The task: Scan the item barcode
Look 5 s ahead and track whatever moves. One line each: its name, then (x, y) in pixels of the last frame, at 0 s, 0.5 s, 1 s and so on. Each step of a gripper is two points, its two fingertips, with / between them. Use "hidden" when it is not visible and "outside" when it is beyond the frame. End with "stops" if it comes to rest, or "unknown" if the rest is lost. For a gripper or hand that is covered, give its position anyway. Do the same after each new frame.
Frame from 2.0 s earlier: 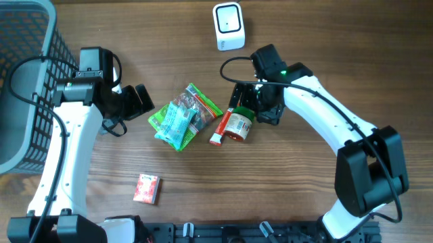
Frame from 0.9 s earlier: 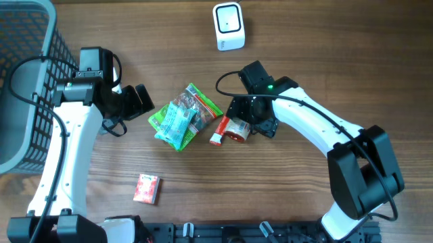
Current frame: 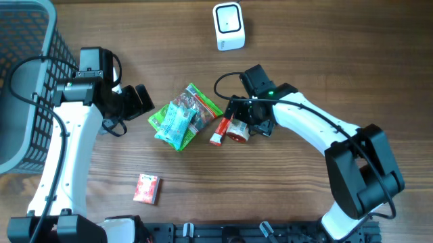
small jar with green lid: (239, 126) (242, 126) (249, 126) (253, 125) (254, 125) (252, 125) (253, 126) (254, 126) (255, 126) (254, 123) (259, 113)
robot's right gripper: (228, 115)/(254, 127) (232, 119)/(255, 125) (237, 120)/(259, 120) (239, 113)/(271, 110) (263, 94)/(297, 99) (247, 109)/(277, 112) (243, 109)/(273, 112) (242, 114)/(270, 117) (242, 118)/(266, 123) (244, 119)/(264, 122) (248, 109)/(268, 111)

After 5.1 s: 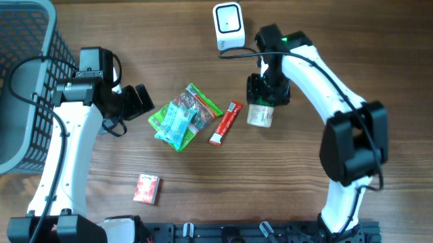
small jar with green lid: (261, 110) (280, 92) hidden hidden hidden hidden (262, 124) stops
robot's right gripper: (251, 101)/(271, 103) (271, 75)/(296, 79) (247, 82)/(272, 83) (249, 100)/(271, 103) (247, 105)/(280, 109) (241, 82)/(279, 80) (267, 93)/(301, 100) (249, 108)/(280, 108) (247, 119)/(277, 116) (249, 123)/(273, 120) (250, 127)/(273, 125)

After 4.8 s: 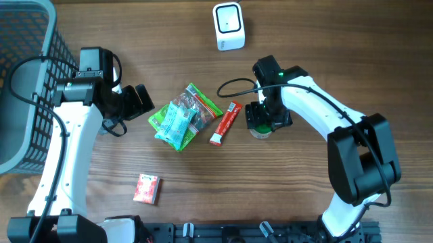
small jar with green lid: (262, 124) (262, 124) (266, 123) (266, 123) (265, 123) (266, 121) (264, 118) (265, 118) (270, 97) hidden hidden
robot's right gripper: (250, 127)/(273, 125) (250, 126)/(271, 125) (255, 126)/(278, 121) (251, 127)/(279, 126) (255, 126)/(276, 124) (252, 125)/(282, 122) (253, 122)/(274, 120) (252, 124)/(275, 122) (254, 110)/(275, 108) (250, 56)/(275, 54) (227, 21)/(249, 17)

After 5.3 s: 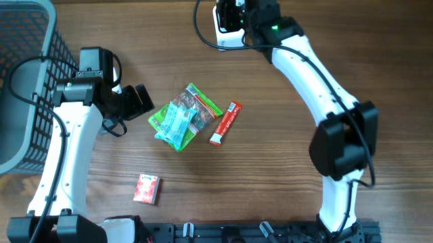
small jar with green lid: hidden hidden (223, 9) (225, 8) hidden hidden hidden (334, 97) (336, 95) (337, 95) hidden
robot's right gripper: (218, 6)/(239, 2) (215, 2)/outside (216, 3)/outside (218, 0)/outside (234, 3)/outside (290, 57)/(314, 55) (318, 93)/(339, 97) (320, 98)/(352, 105) (309, 78)/(341, 88) (277, 75)/(302, 86) (225, 95)/(254, 99)

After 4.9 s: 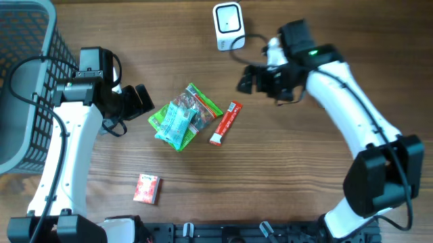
robot's right gripper: (236, 90)/(265, 95) (205, 112)/(235, 111) (206, 110)/(235, 112) (225, 121)/(234, 125) (214, 134)/(221, 138) (215, 133)/(223, 138) (220, 138)/(221, 139) (226, 142)/(227, 142) (240, 143)/(241, 143) (248, 147)/(248, 147) (246, 144)/(247, 143)

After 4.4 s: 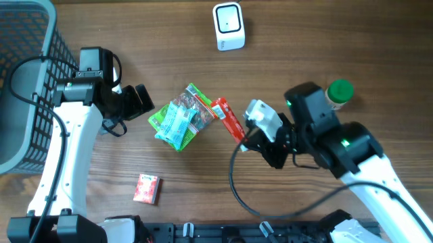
red stick packet: (231, 125) (233, 121) (234, 117) (235, 113) (233, 109) (240, 48) (229, 0) (226, 7) (235, 12) (247, 30) (257, 52)
robot's right gripper: (246, 145)/(247, 144) (247, 145)/(247, 144) (246, 141)/(246, 140) (247, 135)/(248, 134) (247, 131)/(247, 130) (251, 73)/(252, 73) (250, 48)/(250, 47) (243, 26)/(244, 25) (247, 24)/(248, 24) (255, 34)/(255, 34) (254, 38)/(254, 37)

